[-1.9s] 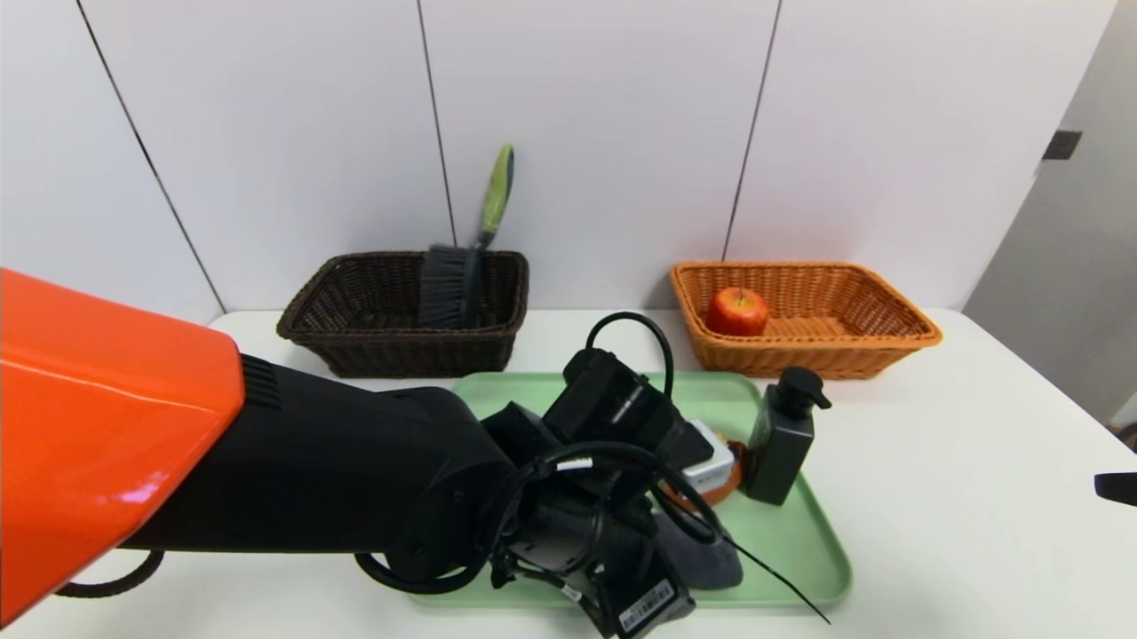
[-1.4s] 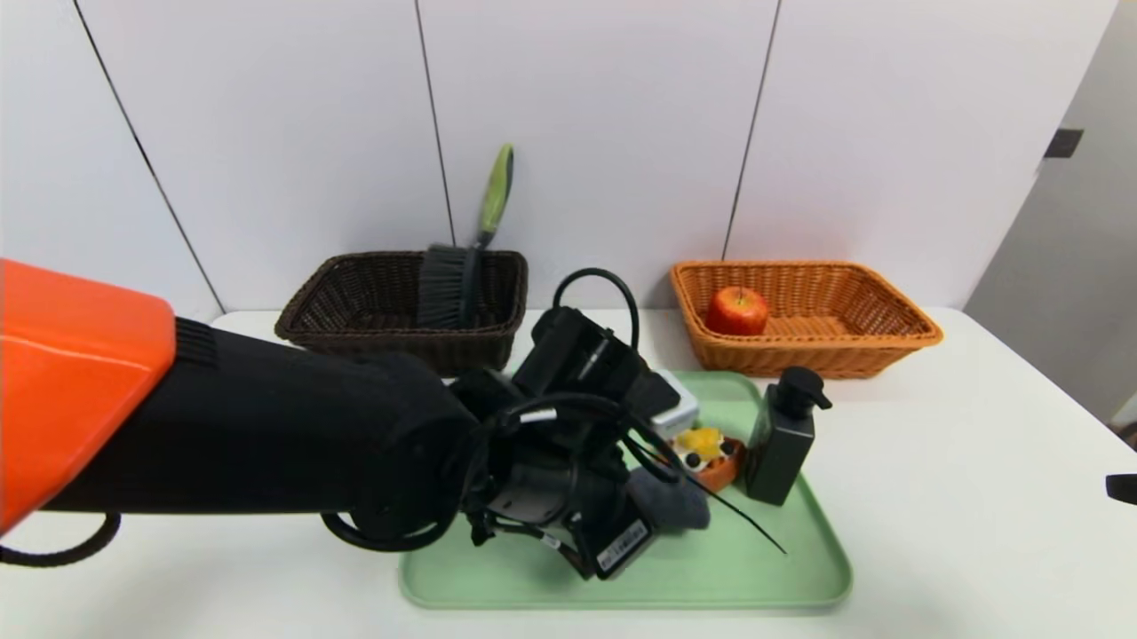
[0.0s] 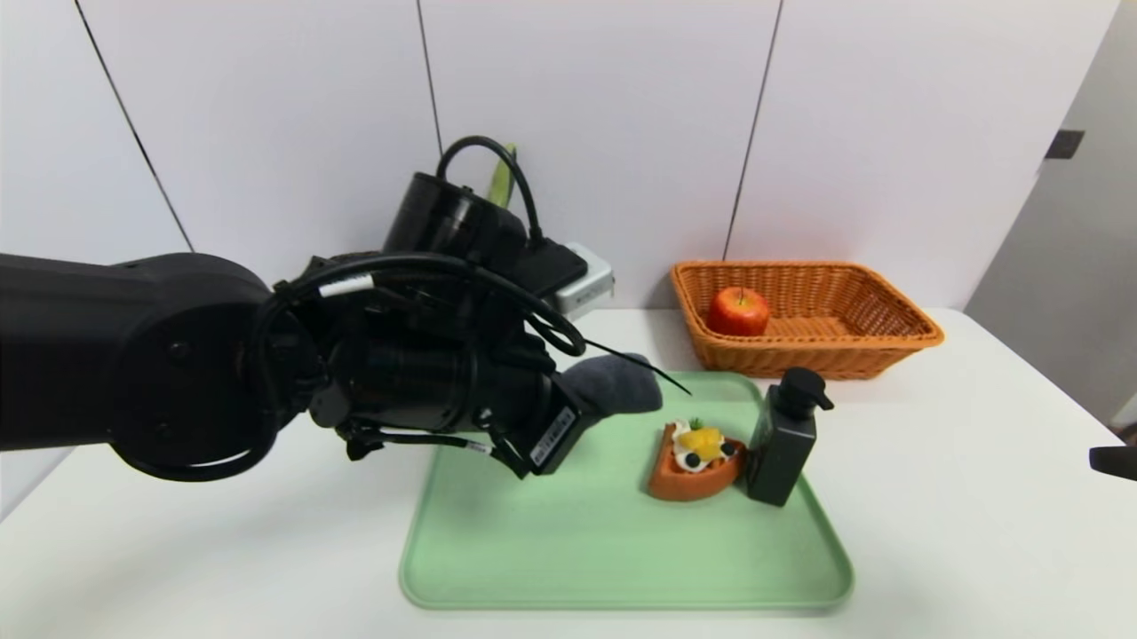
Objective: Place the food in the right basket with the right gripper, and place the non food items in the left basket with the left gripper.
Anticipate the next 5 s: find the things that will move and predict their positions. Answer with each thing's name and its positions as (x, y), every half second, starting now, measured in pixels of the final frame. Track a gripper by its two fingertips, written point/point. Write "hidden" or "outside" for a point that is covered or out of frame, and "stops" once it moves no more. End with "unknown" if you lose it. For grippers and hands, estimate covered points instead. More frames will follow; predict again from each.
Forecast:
gray rolled cloth: (608, 387) (492, 288) (412, 247) (386, 263) (387, 299) (384, 316) stops
robot's left gripper: (578, 387)/(587, 397) (467, 290)/(477, 296) (387, 248)/(397, 252) (363, 258)/(372, 261) (354, 267)/(388, 276) (333, 253)/(390, 268) (289, 232)/(364, 241) (281, 261)/(363, 275) (358, 327)/(433, 361) (344, 364)/(419, 415) (357, 384)/(430, 451)
robot's right gripper: (1120, 450)/outside (1119, 448)/outside (1120, 447)/outside (1122, 448)/outside (1124, 448)/outside (1125, 449)/outside (1125, 447)/outside (1123, 449)/outside (1123, 450)/outside (1070, 397)/outside (1014, 376)/(1109, 371)

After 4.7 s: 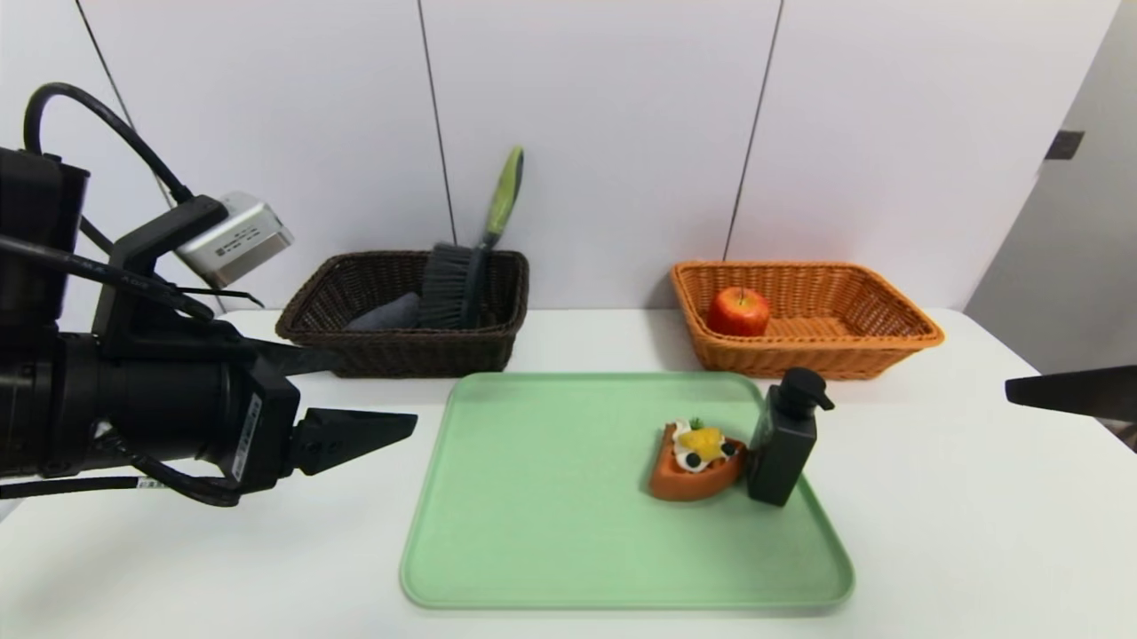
black pump bottle: (784, 440) (784, 440) (784, 440) (784, 440) (784, 440) (784, 440) (784, 440) (784, 440) (784, 437) (772, 418) (766, 380)
robot's left gripper: (335, 365)/(410, 418) (413, 391)/(486, 468) (559, 331)/(638, 391) (661, 348)/(744, 414) (708, 391)/(797, 470) (756, 407)/(853, 495) (780, 414)/(874, 502) (763, 395)/(850, 471) (754, 389)/(833, 456) (768, 403)/(794, 425) (768, 373)/(797, 394)
robot's right gripper: (1031, 378)/(1122, 371) (1018, 384)/(1115, 380) (1055, 381)/outside (1109, 372)/outside (1132, 381)/outside (1134, 390)/outside outside outside outside outside outside

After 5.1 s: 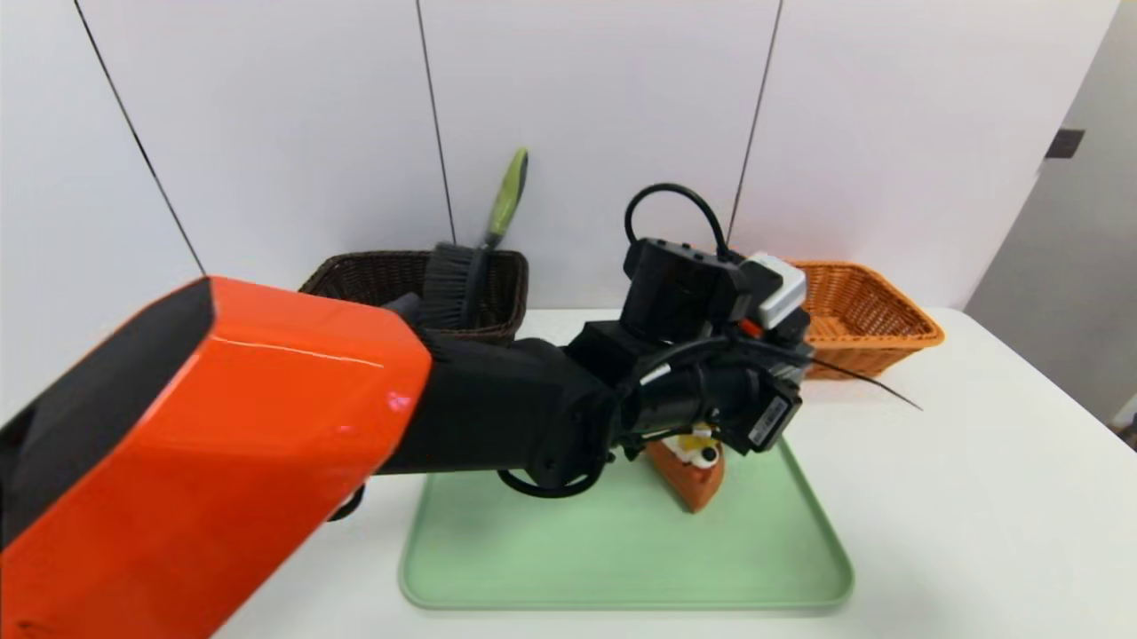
black pump bottle: (766, 375) (608, 295) (451, 216) (354, 215) (342, 264) (350, 293) stops
robot's left gripper: (766, 361)/(796, 382) (645, 231)/(675, 244) (444, 188)/(470, 194) (347, 212)/(372, 215) (331, 258)/(354, 261) (322, 275)/(363, 278) (279, 230)/(344, 236) (233, 209)/(321, 219) (175, 281)/(280, 301) (149, 333)/(257, 366) (227, 380)/(292, 447)
robot's right gripper: outside outside outside outside outside outside outside outside (933, 413)/(1027, 392) (738, 429)/(830, 402) (676, 437)/(768, 424)

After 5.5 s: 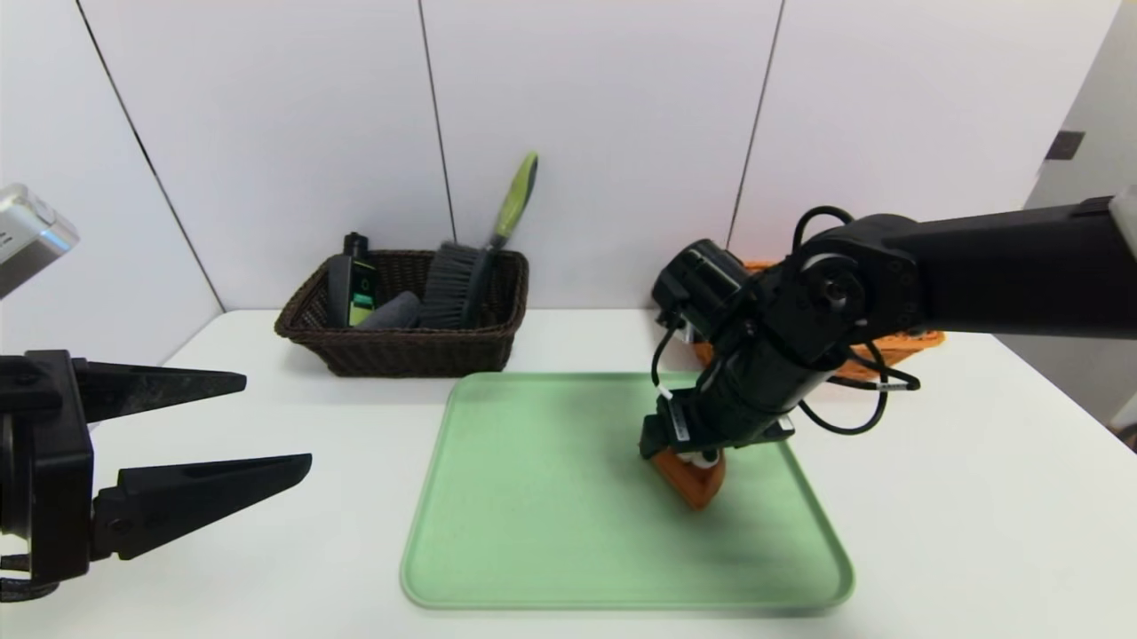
waffle slice with toppings: (688, 461) (691, 448) (706, 398) (760, 289) (790, 238) (817, 259) (839, 288) (840, 298) (845, 311) stops
robot's left gripper: (232, 387)/(298, 458) (233, 387)/(299, 458) (226, 384)/(294, 453) (223, 373)/(292, 442) (224, 367)/(294, 435) (226, 365)/(296, 432) (228, 358)/(299, 423) (230, 353)/(302, 416) (232, 348)/(305, 409) (224, 334)/(302, 392) (174, 300)/(276, 341)
robot's right gripper: (653, 444)/(738, 431) (665, 446)/(711, 438) (686, 375)/(730, 371) (748, 245)/(797, 250) (780, 213)/(825, 221) (804, 237)/(848, 244) (830, 270)/(872, 278) (825, 271)/(888, 284) (821, 261)/(896, 278) (836, 226)/(925, 245) (875, 230)/(992, 250)

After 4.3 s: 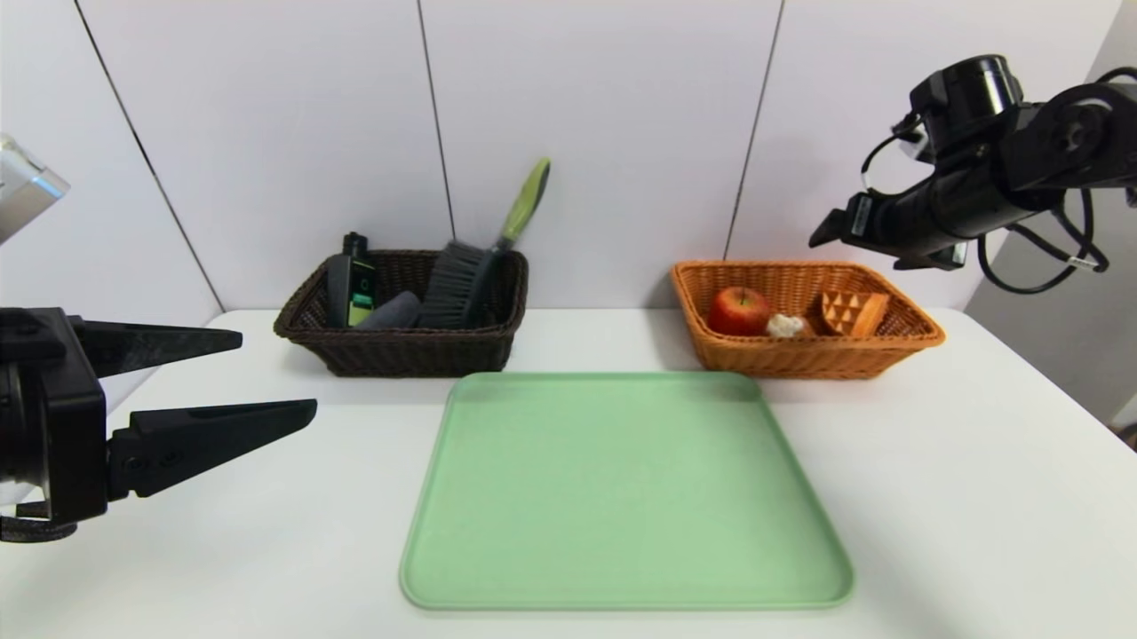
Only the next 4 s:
robot's left gripper: (229, 343)/(304, 402) (197, 307)/(289, 353) (96, 310)/(221, 346) outside/(75, 453) outside/(39, 608) outside outside outside outside
robot's right gripper: (828, 239)/(911, 257) (856, 221)/(963, 241) (1024, 268)/outside outside stops

